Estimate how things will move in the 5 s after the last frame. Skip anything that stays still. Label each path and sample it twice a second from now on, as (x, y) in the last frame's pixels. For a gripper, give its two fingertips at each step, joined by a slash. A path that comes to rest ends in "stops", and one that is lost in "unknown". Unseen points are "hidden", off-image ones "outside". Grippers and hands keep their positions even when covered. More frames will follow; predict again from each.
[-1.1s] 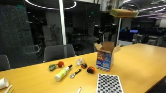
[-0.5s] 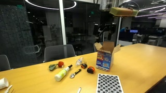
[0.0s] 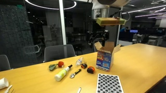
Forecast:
gripper: (103, 46)/(91, 48) (88, 56)/(76, 56) (75, 61)/(64, 60) (69, 66)/(59, 64) (68, 72)/(60, 70) (66, 70)/(60, 68) (65, 71)/(59, 68) (65, 75)/(59, 73) (66, 77)/(60, 75) (65, 77)/(61, 76) (66, 75)/(65, 75)

